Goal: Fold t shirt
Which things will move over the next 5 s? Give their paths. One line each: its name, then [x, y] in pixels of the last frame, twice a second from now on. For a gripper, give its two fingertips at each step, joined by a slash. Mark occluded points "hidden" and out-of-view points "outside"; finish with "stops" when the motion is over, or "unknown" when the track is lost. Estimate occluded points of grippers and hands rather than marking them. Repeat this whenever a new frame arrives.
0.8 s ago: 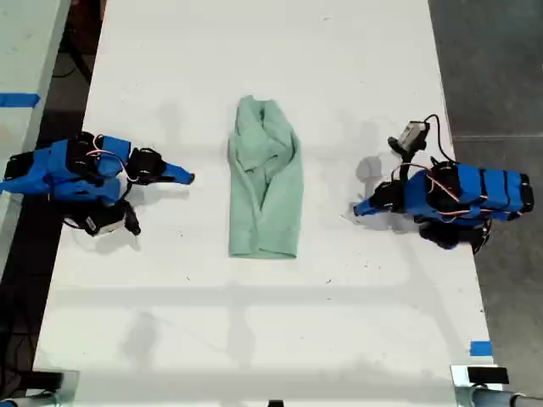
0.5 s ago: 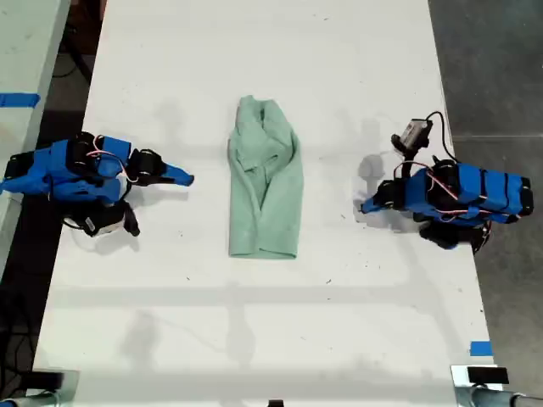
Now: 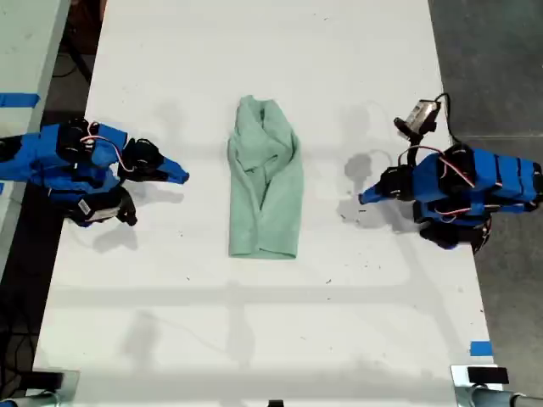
green t-shirt: [266, 182] [266, 182] [264, 183] [263, 184] [263, 184] [263, 184] [261, 181] [258, 177] [258, 184] [257, 180] [255, 175]
robot's left gripper: [188, 182]/[188, 182] [231, 230]/[244, 231] [237, 247]/[243, 248] [239, 248]/[240, 248] [238, 248]/[239, 248] [241, 249]/[241, 249] [234, 250]/[235, 250] [239, 205]/[240, 205] [239, 214]/[240, 214] [239, 219]/[240, 219] [238, 227]/[239, 227]
robot's right gripper: [363, 200]/[364, 200] [313, 221]/[324, 221] [312, 232]/[323, 230] [300, 241]/[312, 238] [298, 245]/[310, 242] [293, 247]/[295, 246] [290, 246]/[292, 246] [272, 211]/[274, 211] [260, 251]/[273, 247] [253, 246]/[269, 240] [252, 233]/[255, 233]

